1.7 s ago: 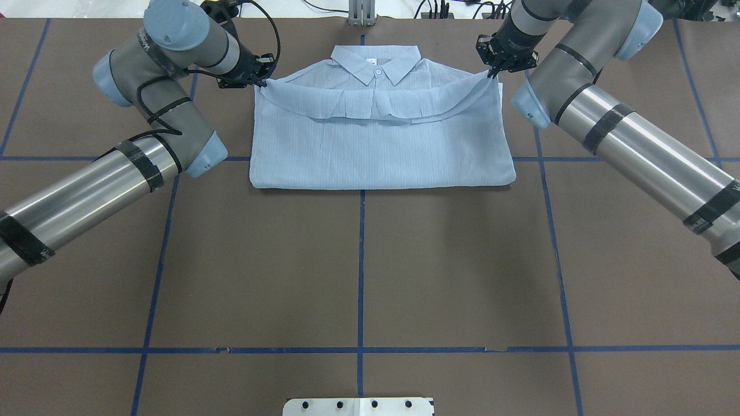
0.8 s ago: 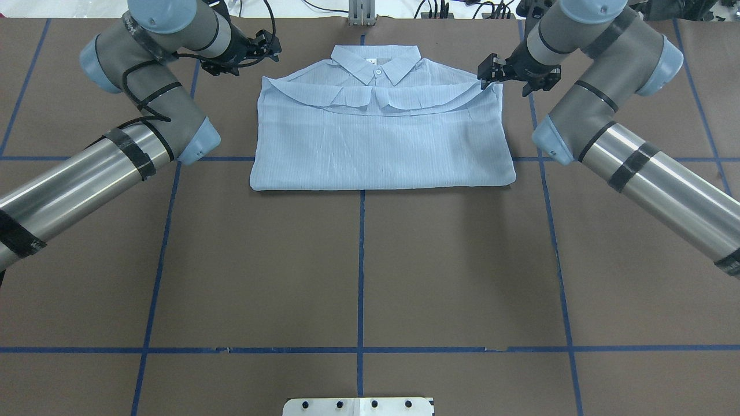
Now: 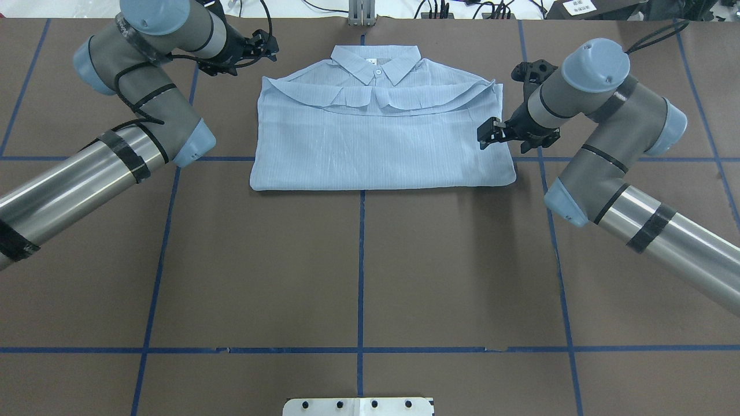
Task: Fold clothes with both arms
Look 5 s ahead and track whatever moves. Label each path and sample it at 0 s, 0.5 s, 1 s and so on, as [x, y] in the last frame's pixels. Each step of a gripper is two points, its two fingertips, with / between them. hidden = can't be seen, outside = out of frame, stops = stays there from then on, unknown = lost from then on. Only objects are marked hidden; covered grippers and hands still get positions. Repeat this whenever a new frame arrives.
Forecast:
light blue collared shirt: [380, 127] [380, 127] [380, 127] [380, 127] [397, 138] [425, 164] [457, 216] [467, 269] [468, 278] stops
robot's left gripper: [237, 71]/[273, 58] [238, 70]/[274, 57] [238, 70]/[274, 57] [237, 71]/[273, 58] [236, 71]/[272, 58] [232, 74]/[268, 60] [235, 75]/[271, 60] [236, 79]/[272, 64] [250, 100]/[287, 86] [278, 161]/[318, 145] [311, 217]/[348, 202]
robot's right gripper: [483, 146]/[520, 149] [487, 160]/[522, 163] [489, 167]/[517, 170] [499, 171]/[507, 172] [514, 182]/[514, 182] [556, 229]/[556, 229] [558, 335]/[558, 335] [550, 415]/[551, 414] [507, 367]/[529, 352] [500, 285]/[531, 269] [498, 251]/[530, 238]

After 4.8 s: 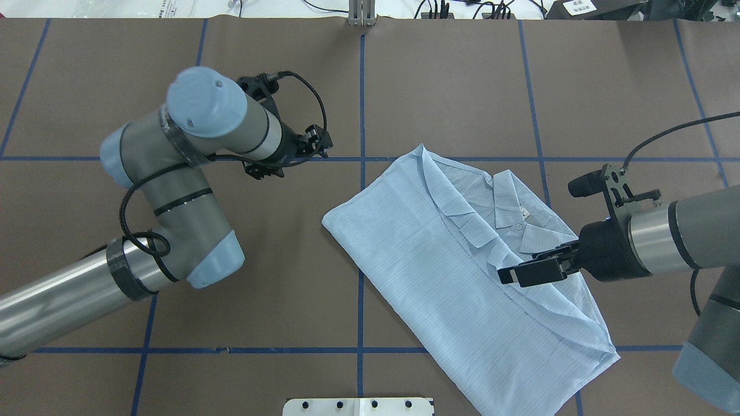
light blue collared shirt: [468, 278] [468, 278] [468, 278] [468, 278] [467, 276] [455, 265] [426, 239] [401, 210] [392, 200] stops
robot's left gripper: [301, 202]/[340, 186] [316, 220]/[351, 206] [322, 220]/[349, 209] [325, 221]/[347, 212] [339, 214]/[340, 214] [319, 174]/[319, 174] [316, 125]/[316, 125] [311, 86]/[311, 86] [315, 76]/[315, 76] [310, 75]/[319, 73] [278, 65]/[314, 59]
robot's right gripper: [499, 258]/[532, 245] [499, 247]/[531, 235] [500, 245]/[533, 233] [501, 243]/[534, 232] [504, 239]/[538, 228] [508, 232]/[541, 222] [510, 227]/[544, 218] [511, 226]/[545, 217] [512, 225]/[546, 217] [511, 224]/[545, 216] [494, 210]/[531, 204]

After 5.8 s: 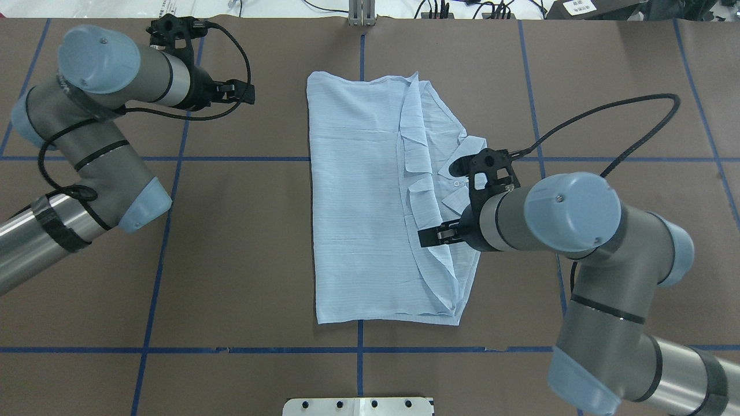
robot's left gripper: [211, 101]/[251, 99] [196, 111]/[239, 110] [196, 114]/[240, 113] [198, 114]/[241, 113] [200, 112]/[243, 111] [202, 111]/[245, 110] [209, 109]/[253, 108] [211, 110]/[254, 109] [227, 142]/[270, 136] [274, 222]/[315, 208] [298, 283]/[340, 268]
robot's right gripper: [429, 236]/[473, 226] [413, 275]/[457, 259] [418, 286]/[459, 270] [425, 289]/[465, 272] [430, 289]/[470, 272] [443, 276]/[482, 257] [496, 264]/[536, 244] [503, 238]/[545, 218] [476, 223]/[520, 206] [476, 224]/[522, 211] [474, 226]/[521, 217]

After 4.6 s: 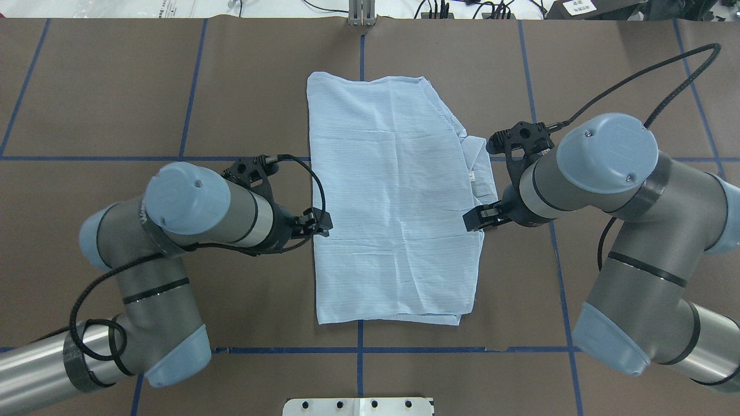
robot's left gripper: [283, 243]/[325, 229] [301, 294]/[343, 279] [306, 307]/[345, 294] [313, 310]/[345, 299] [316, 313]/[345, 304] [316, 313]/[343, 305] [317, 314]/[342, 305] [318, 314]/[341, 307] [321, 314]/[338, 308] [331, 310]/[331, 310] [333, 307]/[334, 307]
robot's right gripper: [475, 225]/[521, 213] [473, 226]/[520, 217] [472, 226]/[519, 218] [472, 225]/[520, 218] [473, 225]/[520, 217] [473, 225]/[520, 217] [473, 224]/[521, 216] [473, 224]/[521, 217] [474, 224]/[522, 216] [474, 224]/[522, 217] [462, 231]/[512, 233]

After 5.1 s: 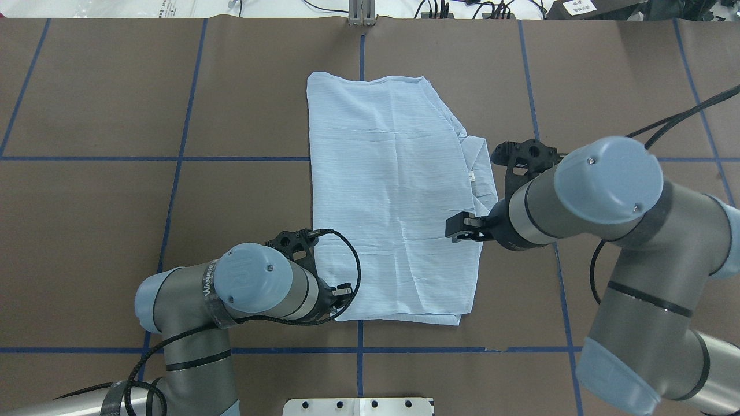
robot's right gripper: [458, 236]/[507, 240] [430, 270]/[476, 287] [428, 281]/[470, 306] [433, 291]/[472, 318] [428, 296]/[466, 323] [428, 297]/[465, 324] [429, 298]/[466, 324] [429, 299]/[466, 326] [430, 302]/[467, 328] stops

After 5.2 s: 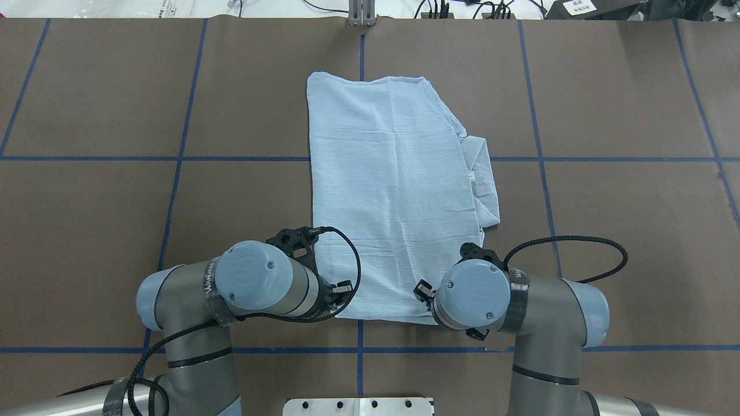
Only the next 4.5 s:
light blue collared shirt: [394, 200] [394, 200] [394, 200] [394, 200] [394, 200] [392, 215] [385, 253] [380, 272] [380, 266] [383, 254]
robot's left gripper: [334, 304]/[334, 304] [333, 304]/[334, 304] [333, 304]/[333, 304] [336, 303]/[336, 303] [339, 305]/[339, 305] [332, 315]/[332, 315] [314, 357]/[314, 357] [292, 378]/[293, 378] [301, 344]/[301, 343] [294, 262]/[294, 262]
robot's right gripper: [436, 308]/[455, 321] [438, 307]/[452, 317] [442, 308]/[446, 311] [440, 308]/[440, 308] [435, 308]/[435, 308] [424, 319]/[424, 319] [415, 362]/[415, 363] [415, 381]/[415, 382] [417, 327]/[418, 328] [417, 265]/[418, 265]

